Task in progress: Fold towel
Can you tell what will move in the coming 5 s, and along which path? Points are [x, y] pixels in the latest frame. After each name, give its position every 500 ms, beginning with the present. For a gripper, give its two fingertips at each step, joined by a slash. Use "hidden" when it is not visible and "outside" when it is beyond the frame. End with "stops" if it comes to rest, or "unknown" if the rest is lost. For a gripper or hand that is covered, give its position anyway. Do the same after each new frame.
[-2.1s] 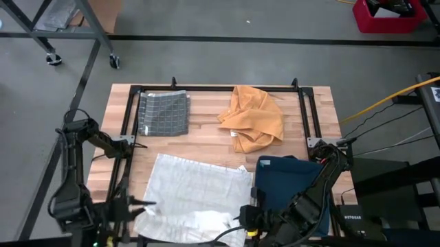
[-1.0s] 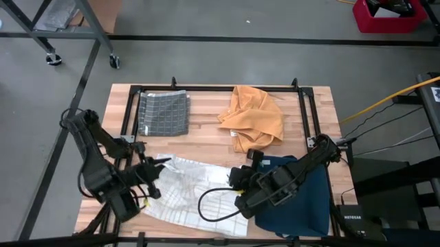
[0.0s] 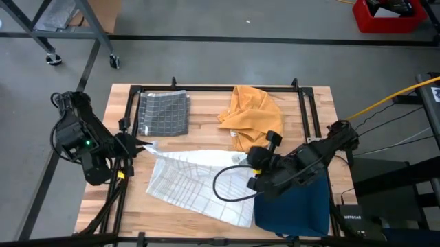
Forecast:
white checked towel: [201, 185] [200, 176] [199, 168] [197, 165] [197, 172] [198, 179] stops
robot's left gripper: [152, 145]/[152, 145] [149, 129]/[149, 129] [145, 121]/[145, 121] [145, 121]/[145, 121] [148, 138]/[148, 138] [145, 157]/[145, 157] [145, 174]/[145, 174] [146, 182]/[146, 182] [145, 177]/[146, 182] [145, 177]/[147, 184] [149, 180]/[149, 187]
robot's right gripper: [246, 155]/[246, 155] [234, 141]/[234, 141] [232, 129]/[232, 129] [239, 127]/[239, 127] [246, 142]/[246, 142] [243, 163]/[243, 163] [241, 180]/[241, 180] [241, 189]/[241, 189] [241, 196]/[243, 190] [241, 201]/[243, 194] [240, 207]/[240, 199]

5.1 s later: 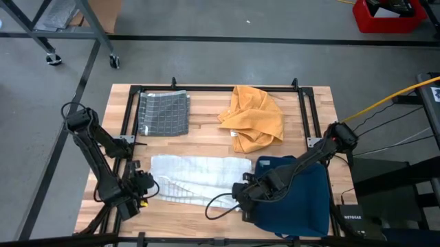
robot's right gripper: [239, 208]/[240, 201] [241, 213]/[241, 206] [239, 212]/[238, 205] [233, 206]/[231, 198] [238, 208]/[235, 201] [240, 213]/[237, 206] stops

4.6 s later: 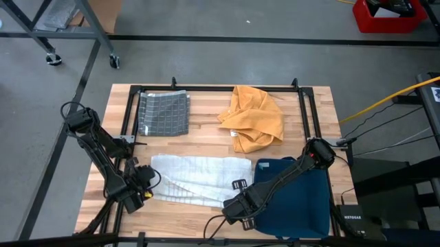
robot's left gripper: [148, 173]/[150, 178] [149, 178]/[150, 181] [146, 171]/[146, 171] [147, 172]/[147, 172] [147, 172]/[147, 172] [148, 171]/[148, 171] [148, 171]/[148, 171] [149, 171]/[149, 171] [152, 171]/[152, 171] [163, 191]/[163, 191] [151, 181]/[151, 181]
robot's right gripper: [239, 206]/[239, 206] [239, 206]/[239, 206] [244, 199]/[244, 199] [242, 189]/[242, 189] [239, 186]/[239, 186] [246, 179]/[246, 179] [246, 182]/[247, 181] [243, 187]/[247, 178] [247, 176]/[251, 169] [243, 180]/[246, 172] [241, 184]/[242, 176]

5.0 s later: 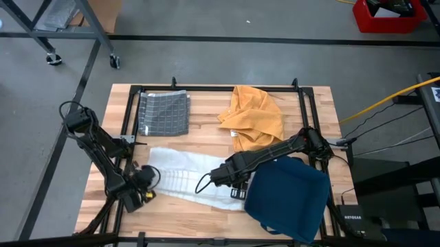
white checked towel: [197, 179] [188, 175] [188, 175] [188, 175] [188, 175] [188, 175] [188, 175] [188, 177] [188, 178] [190, 183] [192, 185]
robot's left gripper: [151, 181]/[151, 181] [146, 169]/[147, 169] [169, 196]/[169, 196] [190, 190]/[190, 198] [205, 193]/[204, 203] [210, 197]/[207, 206] [213, 189]/[211, 198] [212, 190]/[210, 198] [209, 199]/[209, 199] [212, 209]/[212, 209] [205, 215]/[205, 215]
robot's right gripper: [241, 184]/[242, 176] [229, 186]/[230, 178] [229, 185]/[229, 177] [234, 185]/[233, 176] [235, 184]/[232, 176] [233, 184]/[230, 176] [231, 185]/[228, 177] stops

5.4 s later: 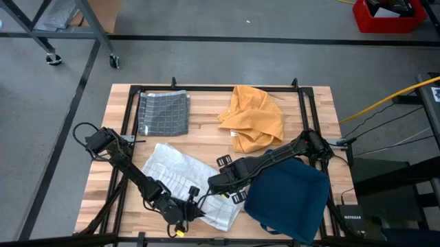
blue fabric bin: [287, 196] [287, 196] [287, 196] [287, 196] [287, 196] [287, 196] [287, 196] [287, 196] [290, 200] [294, 205] [293, 205]
robot's left gripper: [205, 216]/[204, 216] [205, 214]/[202, 223] [203, 210]/[200, 220] [201, 212]/[197, 221] [200, 212]/[198, 217] [188, 210]/[187, 211] [188, 208]/[187, 209] [198, 211]/[197, 220] [206, 214]/[205, 223] stops
robot's right gripper: [228, 185]/[225, 177] [228, 185]/[225, 177] [228, 185]/[225, 177] [227, 185]/[224, 177] [225, 185]/[223, 177] [226, 185]/[223, 177] [225, 186]/[222, 177] [237, 177]/[234, 170] [249, 193]/[245, 185] [250, 206]/[246, 198] [240, 212]/[236, 203]

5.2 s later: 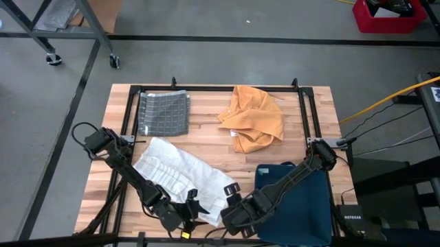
robot's left gripper: [210, 214]/[209, 223] [217, 215]/[217, 222] [221, 224]/[220, 227] [218, 228]/[218, 229] [215, 224]/[215, 224] [209, 210]/[209, 210] [199, 205]/[199, 205] [201, 194]/[201, 194] [188, 216]/[188, 216] [185, 212]/[185, 212] [189, 211]/[189, 213]
robot's right gripper: [234, 216]/[230, 207] [224, 219]/[221, 210] [216, 228]/[214, 218] [223, 230]/[220, 220] [221, 208]/[220, 199] [219, 184]/[220, 176] [224, 192]/[225, 184] [220, 203]/[221, 196] [222, 202]/[224, 195] [212, 201]/[212, 192] [210, 202]/[209, 193]

